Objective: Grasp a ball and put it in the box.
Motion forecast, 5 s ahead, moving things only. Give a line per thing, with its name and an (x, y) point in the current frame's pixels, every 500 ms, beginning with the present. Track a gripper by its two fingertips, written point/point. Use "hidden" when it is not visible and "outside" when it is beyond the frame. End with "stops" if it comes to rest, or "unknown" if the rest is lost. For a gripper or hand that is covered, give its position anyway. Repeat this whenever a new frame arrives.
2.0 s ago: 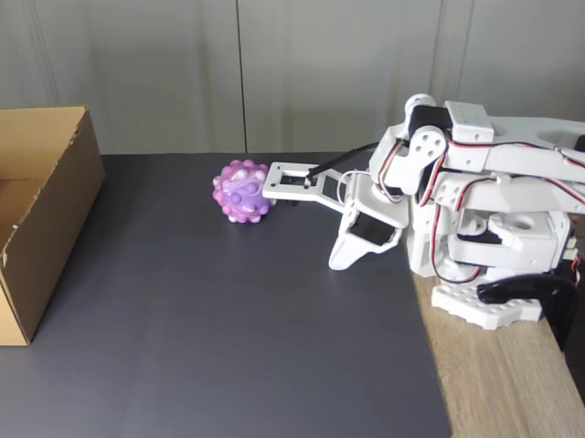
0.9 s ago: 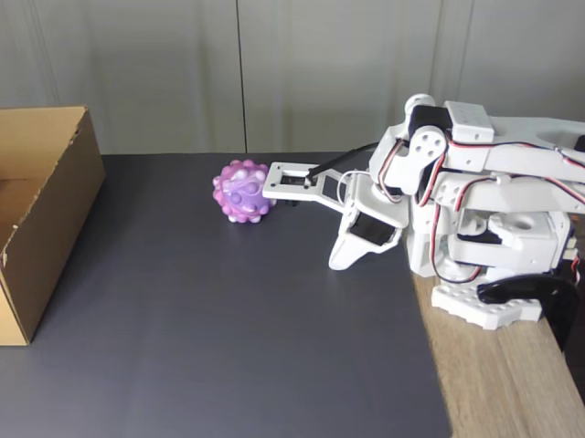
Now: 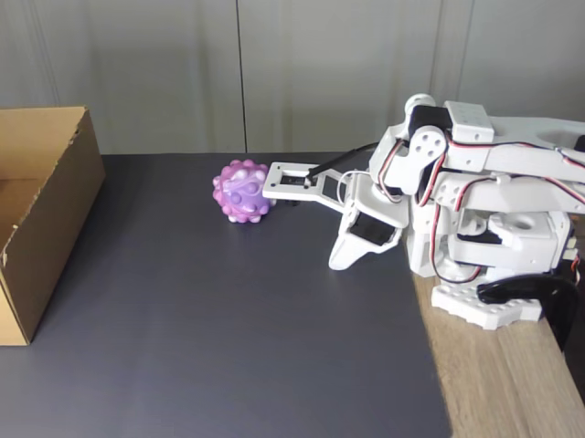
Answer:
gripper: (216, 154)/(216, 154) (216, 154)/(216, 154) (216, 154)/(216, 154) (218, 144)/(218, 144) (220, 84)/(220, 84) (228, 5)/(228, 5) outside outside outside/(182, 50) (173, 25)/(183, 85) (173, 48)/(181, 103)

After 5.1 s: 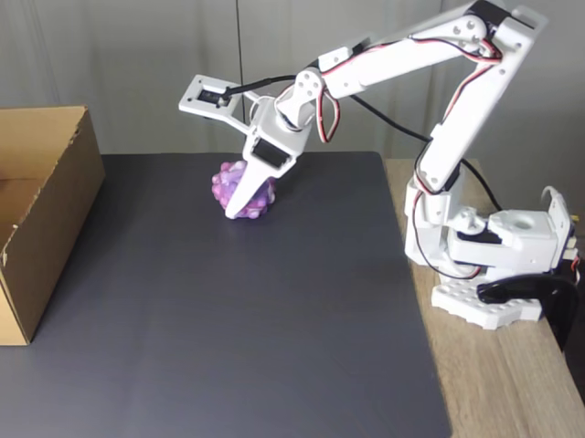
purple bumpy ball: (243, 190) (242, 190) (246, 183) (193, 123) (150, 74) hidden hidden hidden hidden (1, 253) (1, 256)
gripper: (174, 50)/(180, 103) (170, 54)/(172, 81) (171, 40)/(172, 57) outside outside outside outside outside outside outside outside

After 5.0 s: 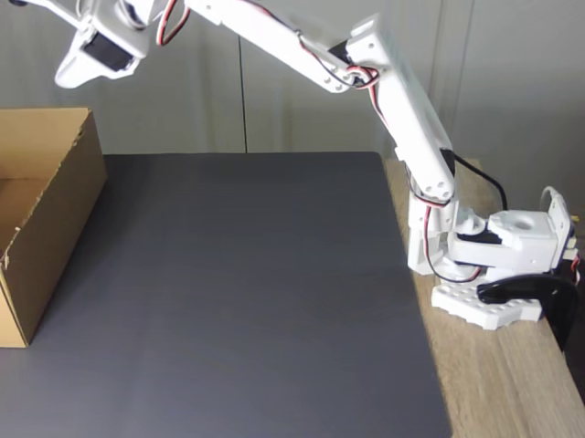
gripper: outside outside outside outside outside (212, 8)/(211, 9) (208, 48)/(208, 49) (206, 95)/(206, 95) (210, 140)/(210, 140) (212, 154)/(213, 154) (213, 156)/(213, 156)

